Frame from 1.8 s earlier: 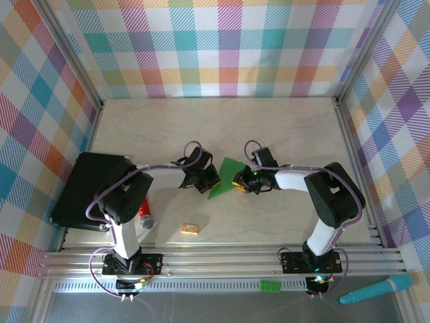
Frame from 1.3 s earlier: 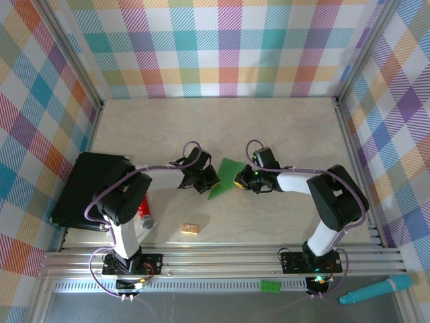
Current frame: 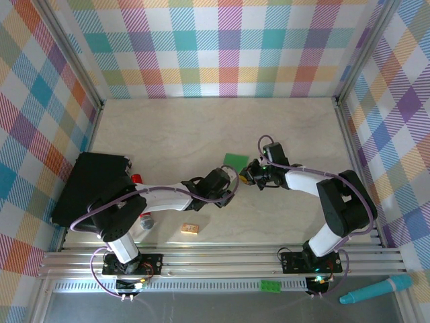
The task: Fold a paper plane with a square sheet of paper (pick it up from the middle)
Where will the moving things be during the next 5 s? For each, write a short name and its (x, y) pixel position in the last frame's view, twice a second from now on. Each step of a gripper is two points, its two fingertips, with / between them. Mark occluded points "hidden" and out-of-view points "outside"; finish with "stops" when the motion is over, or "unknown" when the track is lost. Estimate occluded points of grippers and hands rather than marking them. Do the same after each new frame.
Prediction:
robot's left gripper: (220, 185)/(229, 194) (222, 183)/(228, 190) (224, 182)/(229, 187) (224, 190)/(225, 191) (224, 189)/(224, 190) (225, 186)/(225, 186) (229, 183)/(229, 183) (228, 182)/(228, 182) (228, 183)/(228, 182) (223, 186)/(226, 183) (218, 189)/(225, 186)
robot's right gripper: (239, 176)/(239, 177) (238, 177)/(238, 177) (238, 177)/(238, 177) (242, 172)/(246, 180) (245, 171)/(255, 179) (240, 174)/(251, 180) (232, 171)/(244, 175) stops

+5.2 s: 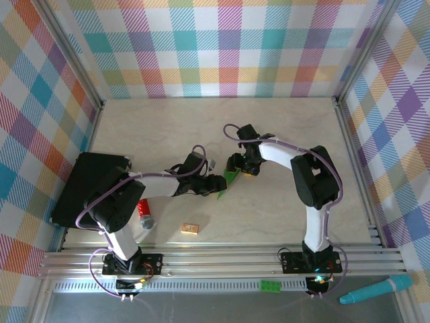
robot's right gripper: (231, 171)/(245, 174) (231, 171)/(245, 174) (231, 171)/(245, 174) (233, 172)/(245, 174) (233, 172)/(245, 174) (234, 171)/(246, 174) (225, 172)/(228, 173) (225, 172)/(226, 173) (229, 172)/(231, 173) (233, 172)/(235, 173) (235, 175)/(237, 175)

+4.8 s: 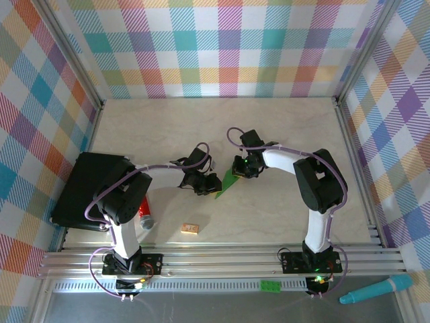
robot's left gripper: (218, 191)/(221, 191) (218, 191)/(221, 191) (215, 187)/(221, 186) (227, 180)/(229, 179) (227, 187)/(229, 186) (227, 188)/(228, 188) (228, 189)/(228, 189) (229, 189)/(229, 189) (229, 189)/(229, 189) (229, 189)/(229, 189) (230, 186)/(232, 185)
robot's right gripper: (234, 174)/(236, 174) (235, 175)/(237, 176) (237, 176)/(238, 176) (236, 175)/(238, 175) (237, 174)/(238, 174) (237, 174)/(238, 174) (238, 168)/(241, 169) (239, 164)/(242, 165) (246, 166)/(249, 166) stops

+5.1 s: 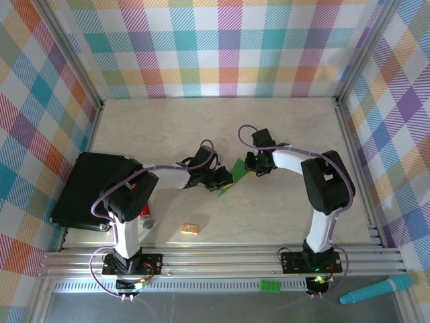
robot's left gripper: (231, 183)/(233, 183) (232, 182)/(233, 182) (232, 183)/(232, 183) (232, 183)/(232, 183) (231, 183)/(232, 183) (231, 183)/(231, 183) (231, 184)/(231, 183) (231, 184)/(232, 183) (235, 180)/(235, 180) (237, 181)/(237, 181) (228, 192)/(228, 192)
robot's right gripper: (248, 167)/(251, 168) (248, 166)/(251, 167) (241, 163)/(244, 164) (236, 170)/(236, 171) (237, 174)/(238, 175) (253, 161)/(253, 161) (249, 160)/(249, 160) (238, 174)/(239, 174) stops

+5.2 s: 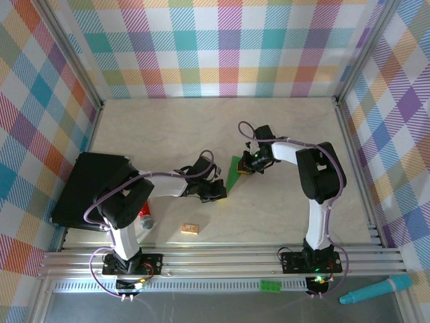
green folded paper: (234, 172) (235, 172) (235, 173) (236, 174) (238, 175) (237, 173) (224, 166) (215, 164) (216, 173) (226, 173) (230, 173)
robot's left gripper: (225, 198)/(226, 198) (217, 202)/(217, 202) (191, 186)/(200, 182) (184, 186)/(202, 178) (183, 186)/(203, 178) (184, 185)/(203, 177) (179, 179)/(198, 170) (174, 176)/(193, 167) (183, 179)/(200, 170) (196, 183)/(211, 174) (212, 181)/(225, 174)
robot's right gripper: (239, 171)/(239, 171) (239, 171)/(239, 171) (231, 165)/(241, 167) (229, 168)/(242, 170) (235, 170)/(245, 172) (241, 171)/(243, 172) (236, 159)/(236, 159) (216, 160)/(217, 160) (223, 171)/(223, 171) (235, 171)/(236, 171) (236, 172)/(238, 173)

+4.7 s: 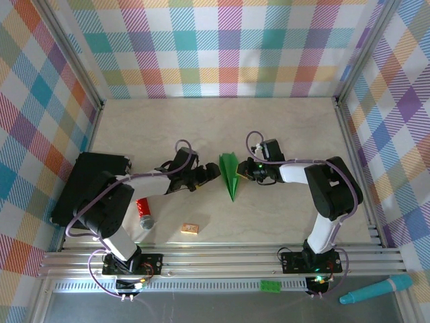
robot's left gripper: (204, 182)/(219, 174) (215, 179)/(225, 174) (218, 175)/(223, 173) (212, 173)/(213, 172) (211, 175)/(211, 175) (212, 174)/(212, 174) stops
robot's right gripper: (236, 172)/(237, 173) (236, 173)/(237, 174) (236, 174)/(237, 175) (239, 171)/(239, 171) (238, 176)/(239, 177) (236, 172)/(241, 175) (229, 179)/(236, 181) (227, 179)/(235, 182) (223, 183)/(232, 185) (219, 186)/(229, 187) (223, 187)/(230, 186)

